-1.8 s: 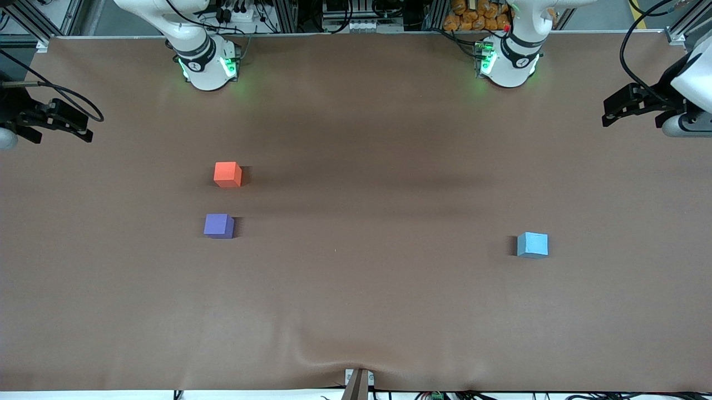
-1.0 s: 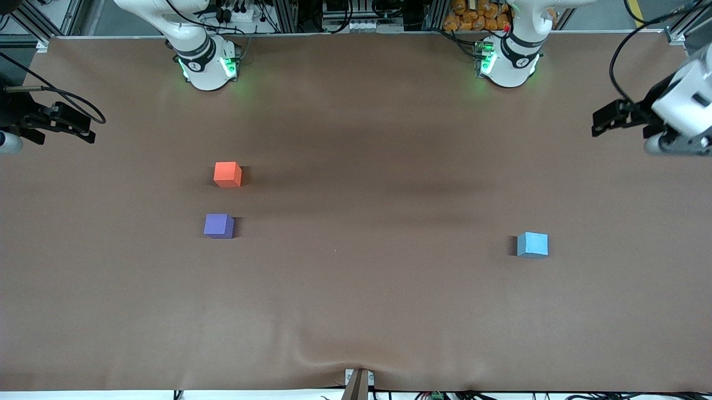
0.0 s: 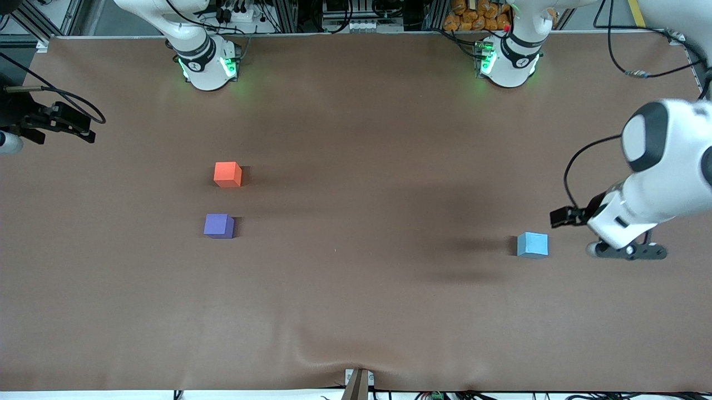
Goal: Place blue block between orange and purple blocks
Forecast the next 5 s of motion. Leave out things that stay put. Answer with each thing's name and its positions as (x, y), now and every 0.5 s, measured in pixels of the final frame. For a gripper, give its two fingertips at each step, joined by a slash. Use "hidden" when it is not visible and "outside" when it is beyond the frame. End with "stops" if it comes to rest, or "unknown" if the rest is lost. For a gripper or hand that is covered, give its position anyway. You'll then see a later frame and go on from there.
light blue block: (533, 246) (533, 246) (533, 246) (533, 246) (533, 248) (522, 248) (503, 243) hidden hidden hidden hidden
robot's left gripper: (554, 225)/(592, 226) (536, 248)/(570, 251) (528, 240)/(560, 242) (519, 243)/(550, 246) (520, 246)/(541, 247) (524, 254)/(545, 256) (458, 228)/(480, 229) (372, 198)/(393, 199) (334, 194)/(352, 196) (318, 191)/(348, 194) (347, 204)/(383, 203)
robot's right gripper: (46, 140)/(92, 138) (46, 140)/(92, 138) (46, 140)/(92, 138) (46, 140)/(92, 138) (46, 140)/(92, 139) (46, 140)/(92, 139) (43, 140)/(89, 139) (45, 141)/(91, 140) (59, 153)/(103, 152) (99, 172)/(139, 169) (150, 181)/(184, 180)

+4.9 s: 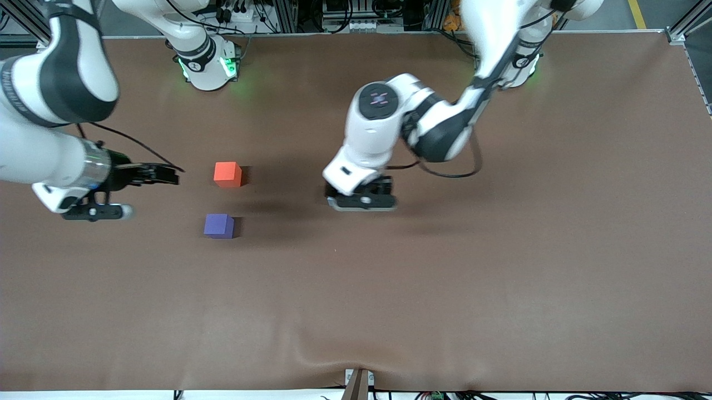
light blue block: hidden hidden hidden (339, 196) (339, 196) (332, 199) (286, 208) (241, 204) (222, 199) stops
robot's left gripper: (337, 201)/(372, 201) (416, 212)/(455, 207) (499, 209)/(541, 205) (569, 203)/(615, 200) (596, 180)/(642, 173) (604, 146)/(651, 142) (608, 139)/(655, 138) (609, 139)/(657, 138) (612, 138)/(660, 137) (622, 139)/(670, 138) (619, 141)/(666, 140)
robot's right gripper: (141, 181)/(176, 180) (211, 177)/(245, 179) (291, 182)/(322, 187) (314, 190)/(343, 194) (324, 192)/(352, 197) (329, 197)/(346, 199) (278, 207)/(297, 209) (227, 206)/(245, 204) (207, 200)/(224, 198) (209, 201)/(226, 198) (214, 197)/(230, 196)

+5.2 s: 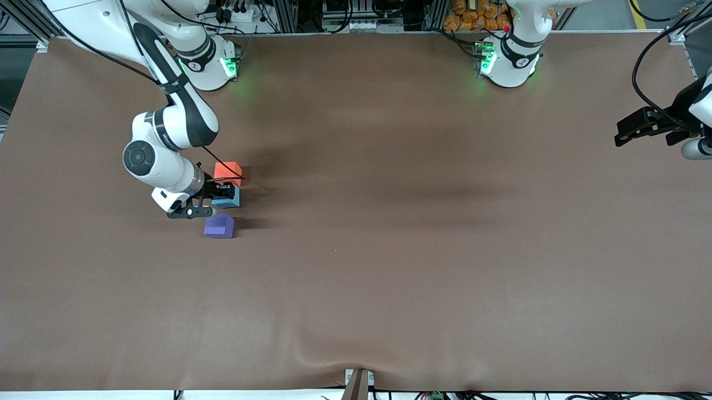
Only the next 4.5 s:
robot's left gripper: (619, 143)/(666, 141) (620, 143)/(667, 141) (623, 143)/(670, 141) (605, 140)/(656, 140) (617, 145)/(665, 143) (596, 143)/(644, 144) (593, 141)/(640, 143) (596, 140)/(643, 141) (587, 135)/(634, 137) (587, 135)/(635, 137)
robot's right gripper: (214, 197)/(230, 196) (211, 198)/(226, 198) (214, 198)/(229, 198) (211, 198)/(230, 197) (180, 205)/(210, 204) (126, 216)/(164, 213) (73, 167)/(118, 167) (39, 136)/(85, 136) (45, 130)/(91, 129) (48, 130)/(94, 128)

